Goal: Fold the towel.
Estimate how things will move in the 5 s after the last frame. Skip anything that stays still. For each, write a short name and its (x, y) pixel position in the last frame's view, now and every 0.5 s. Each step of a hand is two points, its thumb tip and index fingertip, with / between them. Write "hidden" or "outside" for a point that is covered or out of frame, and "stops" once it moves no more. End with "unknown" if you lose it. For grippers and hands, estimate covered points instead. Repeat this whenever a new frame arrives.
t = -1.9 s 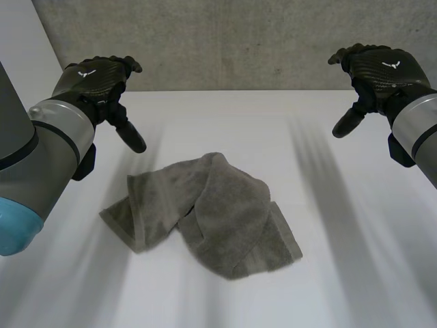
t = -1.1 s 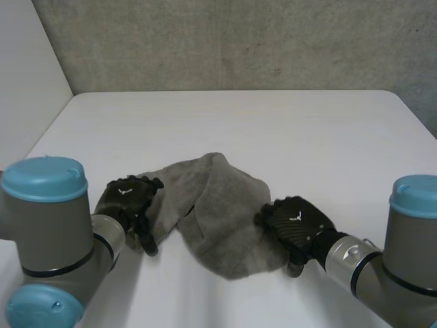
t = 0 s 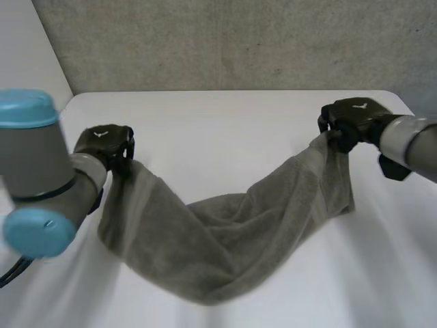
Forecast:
gray towel: (223, 225) (221, 219) (221, 219) (221, 219) (221, 219) (221, 219) (221, 219) (221, 217) (222, 212) (223, 211) (224, 208)
left robot hand: (127, 168)/(130, 158) (111, 173)/(102, 116) (94, 243)/(112, 196) (102, 240)/(118, 193) (104, 237)/(119, 191) (104, 236)/(121, 191) (105, 238)/(122, 194) (105, 239)/(122, 195) (106, 240)/(123, 196) (108, 242)/(125, 198) (111, 223)/(121, 198)
right robot hand: (335, 143)/(323, 132) (345, 163)/(331, 113) (342, 223)/(317, 182) (339, 204)/(320, 182) (339, 204)/(321, 182) (338, 200)/(325, 182) (338, 209)/(326, 183) (338, 205)/(327, 183) (340, 185)/(333, 173) (348, 180)/(343, 168) (348, 182)/(343, 169)

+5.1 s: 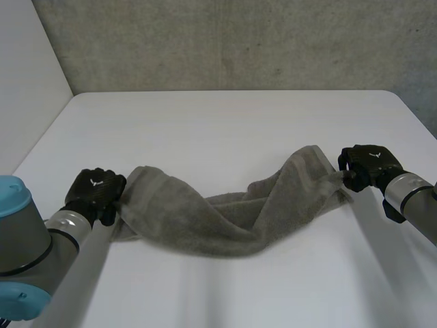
gray towel: (225, 207) (206, 172) (221, 153) (226, 113) (231, 157) (233, 181) (232, 176) (231, 172) (232, 187) (234, 194) (237, 186)
left robot hand: (111, 219)/(120, 198) (64, 124)/(65, 109) (91, 106)/(94, 93) (85, 57)/(89, 41) (90, 110)/(94, 96) (92, 152)/(96, 139) (92, 179)/(94, 165) (92, 205)/(92, 191) (91, 221)/(91, 207) (86, 230)/(88, 216) (74, 212)/(75, 197)
right robot hand: (348, 182)/(343, 169) (391, 111)/(385, 96) (371, 93)/(365, 79) (371, 49)/(364, 33) (374, 99)/(365, 85) (378, 137)/(368, 125) (383, 158)/(376, 146) (389, 180)/(383, 166) (385, 216)/(377, 202) (388, 224)/(380, 209) (417, 194)/(410, 180)

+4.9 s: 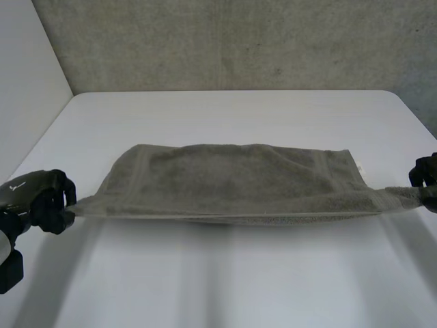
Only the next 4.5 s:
gray towel: (237, 186) (235, 187) (235, 171) (235, 172) (235, 172) (284, 180) (269, 185) (251, 187) (254, 188) (258, 188)
left robot hand: (70, 219)/(71, 204) (91, 182)/(92, 170) (119, 149)/(117, 132) (121, 165)/(113, 118) (126, 183)/(115, 123) (128, 189)/(116, 127) (130, 193)/(119, 132) (134, 197)/(124, 135) (140, 199)/(133, 137) (147, 202)/(141, 138)
right robot hand: (424, 200)/(417, 186) (389, 172)/(381, 158) (362, 146)/(359, 128) (369, 162)/(359, 114) (361, 189)/(354, 165) (420, 162)/(415, 148) (349, 171)/(333, 140) (293, 186)/(270, 146) (314, 195)/(296, 164) (336, 203)/(322, 181)

